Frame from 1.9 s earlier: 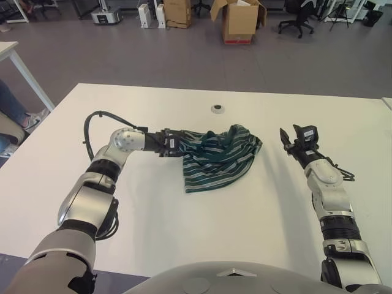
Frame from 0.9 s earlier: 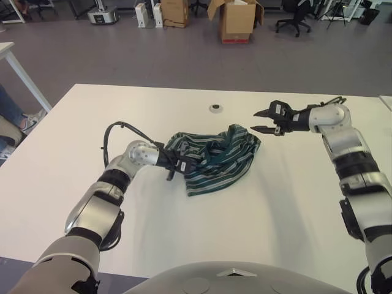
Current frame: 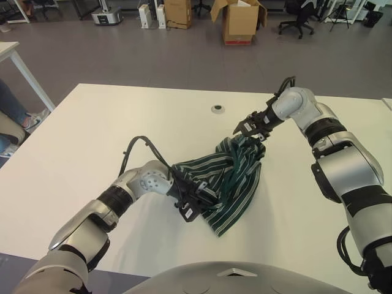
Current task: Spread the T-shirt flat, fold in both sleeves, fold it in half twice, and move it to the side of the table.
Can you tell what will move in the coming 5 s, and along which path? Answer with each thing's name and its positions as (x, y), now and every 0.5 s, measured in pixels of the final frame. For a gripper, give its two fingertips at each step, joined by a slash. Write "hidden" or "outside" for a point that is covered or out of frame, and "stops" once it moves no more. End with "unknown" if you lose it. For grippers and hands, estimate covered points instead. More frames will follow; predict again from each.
green striped T-shirt: (224, 182) (221, 183) (224, 135) (228, 121) (232, 107) (227, 99) (225, 81) (224, 131) (223, 173) (222, 177) (220, 177)
left gripper: (219, 200)/(217, 204) (216, 199)/(214, 202) (200, 75)/(200, 79) outside outside (178, 6)/(178, 9) (182, 12)/(182, 17) (190, 61)/(190, 65) (194, 109)/(194, 113) (185, 117)/(186, 123) (178, 106)/(182, 116)
right gripper: (247, 145)/(233, 134) (250, 151)/(247, 149) (282, 82)/(282, 78) outside outside outside (318, 17)/(319, 12) (288, 63)/(289, 58) (259, 104)/(259, 100) (251, 107)/(251, 104) (271, 81)/(275, 79)

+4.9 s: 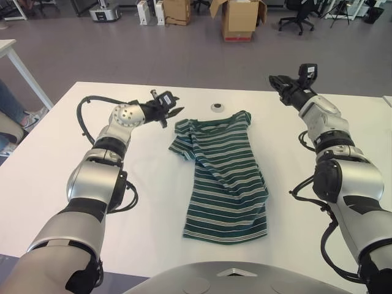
green striped T-shirt: (222, 177) (209, 176) (186, 170) (187, 171) (192, 177) (195, 181) (198, 180) (204, 178) (201, 179) (196, 183) (197, 187)
left gripper: (179, 98)/(184, 108) (171, 137)/(171, 146) (160, 110)/(161, 120) (182, 141)/(181, 153) (183, 145)/(183, 157) (184, 149)/(184, 160) (186, 147)/(187, 158) (190, 149)/(192, 161) (190, 176)/(184, 190) (179, 212)/(173, 225) (165, 188)/(162, 198)
right gripper: (269, 78)/(272, 75) (279, 94)/(288, 93) (238, 156)/(245, 150) (226, 171)/(233, 162) (240, 158)/(247, 152) (249, 148)/(256, 143) (245, 141)/(249, 134) (261, 128)/(269, 122) (260, 176)/(266, 168) (239, 183)/(244, 173) (249, 165)/(254, 158)

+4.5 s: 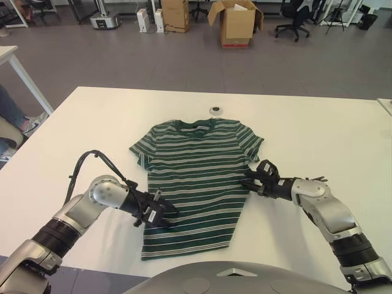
green striped T-shirt: (196, 183) (197, 187) (197, 190) (198, 193) (198, 193) (199, 194) (199, 194) (200, 195) (200, 195) (212, 191) (219, 189)
left gripper: (179, 212)/(173, 225) (165, 188)/(162, 198) (151, 164)/(150, 170) (142, 145)/(142, 148) (141, 146)/(141, 149) (164, 145)/(164, 148) (186, 144)/(187, 146) (181, 123)/(182, 126) (170, 110)/(171, 112) stops
right gripper: (239, 183)/(244, 173) (249, 165)/(254, 158) (258, 148)/(265, 143) (266, 134)/(274, 130) (268, 135)/(277, 132) (270, 137)/(278, 135) (271, 139)/(279, 137) (270, 149)/(274, 147) (270, 156)/(272, 154) (274, 146)/(276, 144) (263, 140)/(265, 138)

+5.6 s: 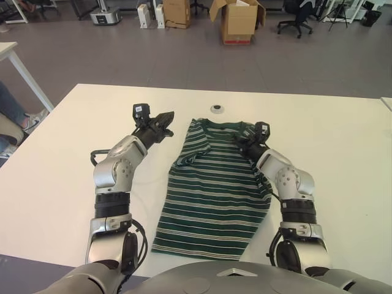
green striped T-shirt: (216, 191) (216, 191) (217, 191) (219, 194) (223, 205) (223, 194) (231, 170) (231, 161) (230, 153) stops
left gripper: (173, 111)/(174, 114) (161, 158)/(162, 171) (172, 189)/(169, 201) (183, 216)/(178, 226) (180, 236)/(178, 239) (178, 194)/(177, 198) (201, 131)/(202, 135) (195, 123)/(199, 127) (188, 115)/(196, 120) (211, 155)/(215, 166) (215, 175)/(218, 187)
right gripper: (233, 137)/(235, 135) (274, 170)/(282, 157) (263, 200)/(265, 185) (247, 228)/(245, 215) (248, 253)/(248, 249) (262, 207)/(262, 203) (269, 156)/(269, 153) (258, 150)/(260, 145) (247, 144)/(250, 138) (250, 145)/(255, 138) (278, 134)/(281, 129)

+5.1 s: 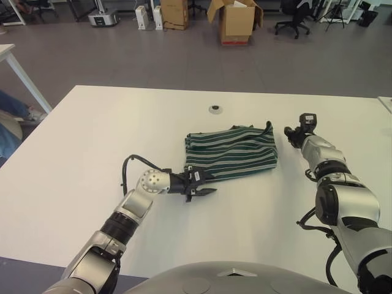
green striped T-shirt: (232, 153) (228, 157) (228, 159) (227, 159) (225, 157) (225, 157) (222, 159) (215, 162) (211, 180) (211, 174) (216, 182)
left gripper: (215, 177)/(217, 190) (223, 121)/(229, 132) (203, 135)/(202, 149) (197, 129)/(204, 145) (181, 109)/(185, 114) (197, 132)/(200, 142) (167, 104)/(176, 108) (205, 156)/(205, 171) (246, 164)/(250, 177) (209, 143)/(209, 150) (213, 160)/(212, 171)
right gripper: (285, 132)/(287, 127) (235, 170)/(243, 162) (233, 174)/(241, 165) (233, 174)/(241, 165) (230, 173)/(238, 164) (230, 173)/(238, 165) (227, 176)/(236, 168) (239, 171)/(244, 162) (236, 145)/(239, 134) (215, 177)/(221, 167) (222, 185)/(226, 174)

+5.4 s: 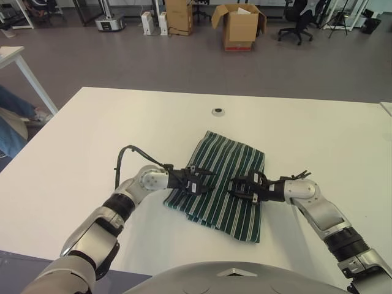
green striped T-shirt: (221, 188) (219, 187) (217, 186) (218, 186) (216, 189) (220, 182) (219, 176) (217, 171) (209, 160) (127, 159) (67, 160)
left gripper: (216, 174)/(215, 187) (193, 178)/(191, 195) (170, 183)/(167, 202) (203, 198)/(195, 214) (205, 213)/(203, 216) (206, 179)/(205, 182) (208, 156)/(207, 159) (185, 117)/(191, 121) (201, 140)/(204, 148) (169, 106)/(176, 110) (141, 75)/(152, 75)
right gripper: (227, 192)/(230, 179) (248, 199)/(250, 184) (269, 206)/(269, 189) (249, 215)/(246, 198) (246, 214)/(246, 212) (253, 193)/(253, 190) (258, 179)/(258, 176) (258, 164)/(258, 162) (258, 159)/(259, 158) (269, 133)/(276, 133) (278, 113)/(289, 114)

